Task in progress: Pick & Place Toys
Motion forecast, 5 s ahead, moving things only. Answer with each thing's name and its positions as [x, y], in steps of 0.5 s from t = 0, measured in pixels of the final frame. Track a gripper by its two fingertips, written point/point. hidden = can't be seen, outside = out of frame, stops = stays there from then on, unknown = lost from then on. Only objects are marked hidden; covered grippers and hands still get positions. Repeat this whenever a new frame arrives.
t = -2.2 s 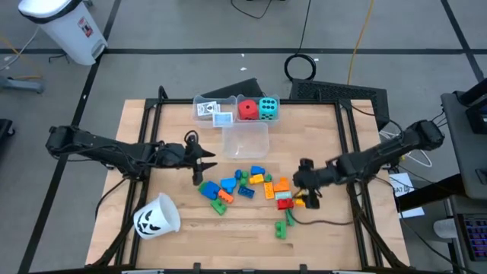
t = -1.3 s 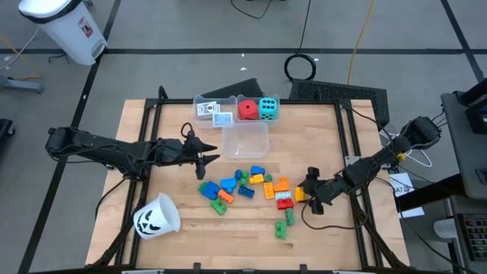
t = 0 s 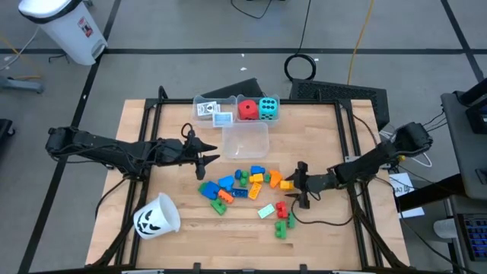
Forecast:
small yellow block: [287, 185] [285, 188] [271, 168] [259, 152] [256, 148] [249, 133] [243, 142] [239, 148] stops
orange block: [275, 178] [275, 178] [275, 178] [275, 178] [275, 178] [275, 178] [275, 178] [275, 178] [275, 176] [273, 171] [271, 165]
robot's left gripper: [218, 148]/[220, 155] [218, 147]/[220, 155] [232, 147]/[233, 153] [254, 141]/[258, 153] [262, 144]/[265, 151] [250, 132]/[252, 137] [243, 139]/[247, 146] [242, 135]/[249, 146] [243, 138]/[249, 148] stops
robot's right gripper: [284, 194]/[284, 181] [281, 190]/[281, 186] [269, 169]/[269, 164] [256, 154]/[257, 150] [256, 152]/[257, 147] [269, 150]/[273, 138] [277, 150]/[281, 139] [276, 165]/[277, 154] [275, 185]/[276, 169] [275, 180]/[276, 166] [275, 170]/[277, 163]

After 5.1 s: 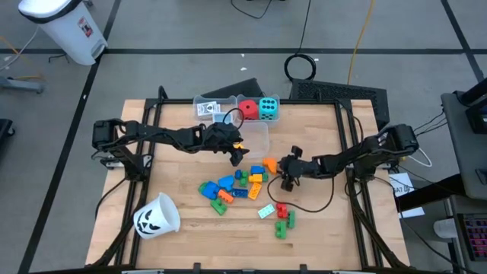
orange block: [270, 164] [264, 164] [262, 163] [259, 162] [259, 163] [259, 163] [259, 162] [261, 159] [260, 158] [250, 143] [241, 135]
robot's left gripper: [243, 140]/[249, 150] [243, 140]/[249, 150] [243, 140]/[249, 150] [243, 140]/[249, 150] [243, 140]/[249, 150] [244, 141]/[249, 151] [244, 140]/[249, 151] [259, 149]/[260, 164] [261, 152]/[261, 164] [252, 140]/[253, 146] [241, 132]/[244, 137]
robot's right gripper: [275, 169]/[277, 163] [269, 165]/[271, 160] [271, 168]/[272, 164] [278, 170]/[278, 168] [268, 167]/[269, 160] [258, 170]/[261, 160] [261, 169]/[262, 165] [264, 161]/[265, 156] [262, 164]/[262, 159] [269, 165]/[272, 152] [273, 162]/[277, 148]

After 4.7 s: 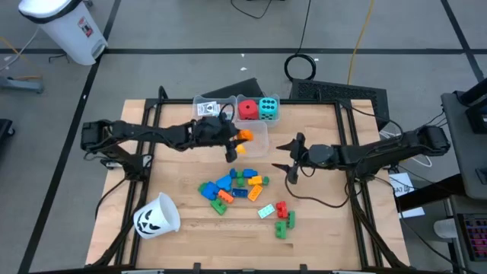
dark green brick: [291, 219] [291, 219] [291, 219] [291, 219] [290, 218] [288, 218] [283, 188] [269, 163] [265, 155] [260, 148] [257, 142]
robot's left gripper: [245, 133]/[247, 139] [239, 129]/[243, 138] [237, 125]/[245, 138] [241, 132]/[248, 143] [242, 133]/[249, 144] [242, 133]/[249, 144] [255, 141]/[258, 155] [260, 150]/[261, 165] [259, 150]/[260, 164] [260, 156]/[260, 161] [250, 137]/[251, 141]
robot's right gripper: [273, 162]/[276, 148] [274, 162]/[277, 149] [279, 188]/[276, 175] [294, 218]/[287, 206] [289, 225]/[282, 215] [287, 220]/[286, 218] [279, 186]/[278, 183] [264, 164]/[264, 161] [260, 161]/[260, 158] [259, 161]/[260, 158] [267, 160]/[269, 151]

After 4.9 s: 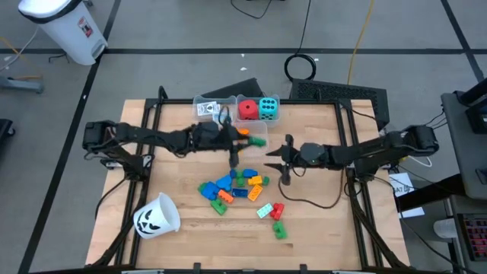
red block: [277, 211] [277, 211] [277, 211] [277, 211] [276, 211] [275, 205] [276, 192] [273, 172] [265, 153] [260, 149] [252, 142]
robot's left gripper: [252, 139]/[253, 143] [243, 136]/[244, 140] [239, 135]/[243, 144] [239, 134]/[246, 147] [243, 142]/[249, 155] [243, 142]/[250, 154] [243, 141]/[250, 154] [250, 141]/[255, 151] [260, 147]/[265, 158] [266, 148]/[269, 153] [258, 135]/[260, 139]
robot's right gripper: [265, 161]/[266, 154] [271, 160]/[272, 150] [270, 163]/[272, 152] [279, 200]/[276, 189] [279, 213]/[275, 201] [276, 215]/[271, 204] [277, 207]/[274, 201] [273, 167]/[274, 161] [264, 152]/[265, 146] [263, 151]/[265, 146] [268, 151]/[274, 140]

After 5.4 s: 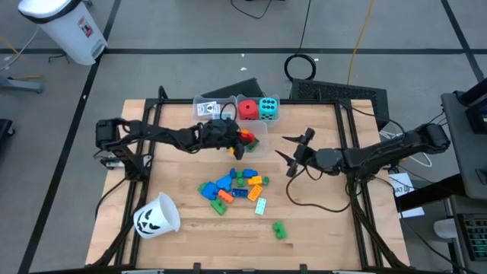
red block: [247, 137] [247, 141] [247, 144] stops
bright green block: [279, 230] [279, 230] [279, 230] [279, 230] [279, 230] [277, 212] [277, 191] [277, 190] [278, 190] [278, 182] [278, 173]
robot's left gripper: [248, 136]/[251, 140] [247, 142]/[250, 146] [245, 134]/[253, 145] [240, 145]/[245, 154] [241, 162]/[245, 174] [240, 158]/[245, 170] [240, 149]/[246, 160] [239, 149]/[244, 160] [239, 149]/[245, 160] [240, 150]/[245, 162] [245, 155]/[250, 167]
robot's right gripper: [277, 148]/[282, 137] [276, 150]/[281, 139] [275, 161]/[279, 149] [277, 189]/[277, 175] [281, 248]/[276, 239] [281, 224]/[281, 222] [282, 188]/[282, 187] [282, 197]/[284, 182] [276, 197]/[278, 184] [279, 193]/[279, 189] [280, 191]/[280, 191]

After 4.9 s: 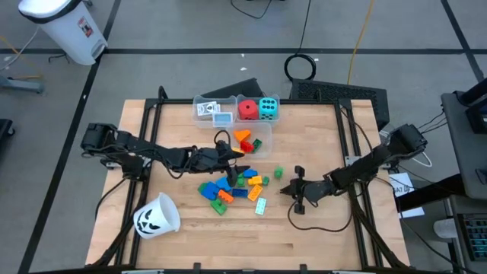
bright green block: [278, 173] [278, 173] [278, 173] [277, 173] [275, 172] [271, 170] [266, 168] [266, 167] [265, 166] [262, 158] [255, 140]
robot's left gripper: [245, 155]/[250, 166] [245, 156]/[250, 167] [245, 156]/[250, 167] [245, 156]/[250, 167] [245, 156]/[250, 166] [253, 155]/[255, 166] [258, 162]/[259, 175] [267, 161]/[269, 174] [267, 162]/[268, 168] [258, 143]/[260, 149] [253, 135]/[256, 140]
robot's right gripper: [280, 191]/[280, 191] [287, 174]/[289, 167] [281, 180]/[284, 166] [274, 177]/[277, 166] [273, 175]/[274, 170] [270, 169]/[271, 163] [264, 169]/[264, 163] [263, 172]/[264, 166] [264, 170]/[265, 164] [263, 174]/[266, 161] [265, 174]/[268, 159]

